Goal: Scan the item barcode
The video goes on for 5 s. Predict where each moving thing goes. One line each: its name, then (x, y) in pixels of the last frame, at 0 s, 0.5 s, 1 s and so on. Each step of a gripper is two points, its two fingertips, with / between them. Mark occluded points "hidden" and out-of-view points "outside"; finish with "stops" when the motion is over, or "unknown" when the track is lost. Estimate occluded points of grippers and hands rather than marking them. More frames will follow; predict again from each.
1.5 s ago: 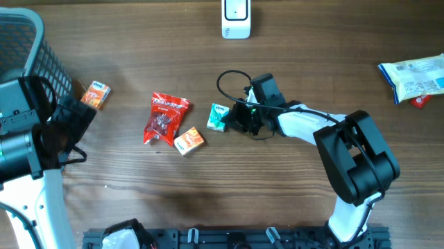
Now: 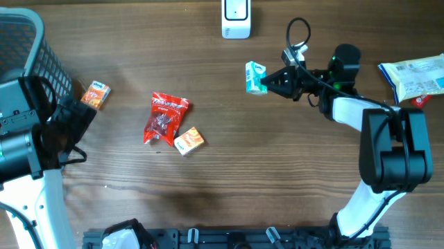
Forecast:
teal tissue pack: (256, 78) (259, 53) (263, 27) (271, 42) hidden hidden hidden hidden (264, 6) hidden hidden
robot's right gripper: (262, 83)/(262, 84) (266, 52)/(266, 53) (267, 33)/(267, 34) (280, 48)/(281, 49) (273, 28)/(274, 28) (255, 1)/(256, 1) (238, 11)/(239, 11) outside (276, 7)/(277, 6) (412, 39)/(413, 39) outside

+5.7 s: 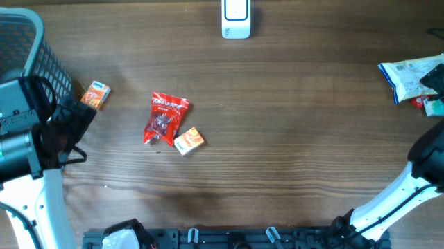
orange tissue pack: (189, 141) (189, 141) (189, 141) (189, 141) (189, 141) (188, 142) (188, 144) (188, 144) (188, 146) (187, 149) (188, 150)
robot's right gripper: (435, 86)/outside (442, 40)/outside (295, 57)/(321, 65) (207, 115)/(232, 108) (175, 128)/(197, 112) (183, 138)/(196, 127) (199, 154)/(205, 151) (182, 132)/(196, 114) (180, 140)/(190, 124) (190, 161)/(200, 151) (190, 145)/(207, 136)

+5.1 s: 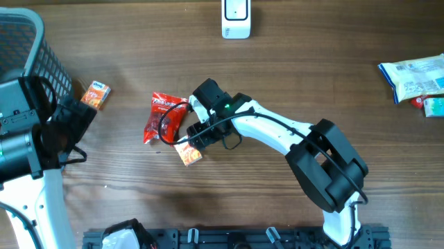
orange tissue pack: (188, 151) (188, 151) (188, 150) (197, 136) (235, 87) (256, 66) (249, 66) (248, 66) (248, 64) (248, 62) (247, 59)
robot's right gripper: (191, 144)/(207, 135) (189, 149)/(200, 144) (192, 151)/(197, 149) (199, 135)/(199, 135) (247, 83)/(247, 84) (262, 68)/(261, 68) (254, 70)/(254, 71) (254, 70)/(254, 71) (254, 68)/(254, 68) stops

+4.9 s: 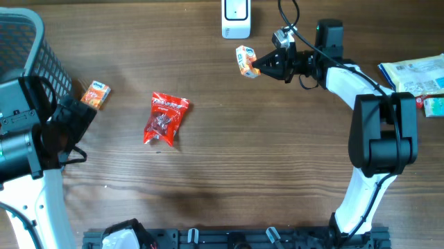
orange tissue pack: (248, 62) (246, 51) (252, 23) (273, 13) hidden hidden hidden hidden hidden (371, 15) hidden
robot's right gripper: (254, 66)/(254, 66) (253, 53)/(253, 53) (257, 29)/(257, 29) (278, 15)/(278, 15) outside (247, 3)/(248, 2) (242, 5)/(243, 4) (242, 0)/outside outside (400, 44)/(401, 44) (432, 77)/outside

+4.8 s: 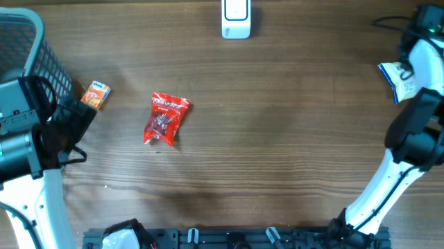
robot's right gripper: (437, 69)/(438, 69) (426, 78)/outside (442, 2)/outside (414, 34)/(423, 40) (422, 64)/(422, 64) outside (424, 57)/(424, 57) (443, 89)/(443, 90) (433, 77)/(434, 78) (348, 14)/(355, 23) (188, 88)/(218, 85)

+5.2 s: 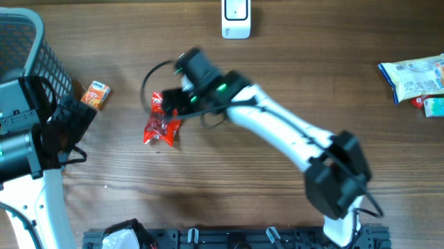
red snack bag: (165, 118) (165, 118) (165, 118) (166, 116) (213, 112) (267, 104) (268, 103) (266, 107) (262, 113) (260, 112) (258, 110)
robot's right gripper: (163, 107)/(193, 102) (146, 145)/(175, 137) (160, 150)/(174, 146) (173, 140)/(173, 140) (239, 119)/(239, 119) (245, 121)/(276, 112) (257, 99)/(257, 99) (261, 109)/(261, 109) (254, 103)/(270, 106) (241, 96)/(269, 103) (239, 110)/(265, 116)

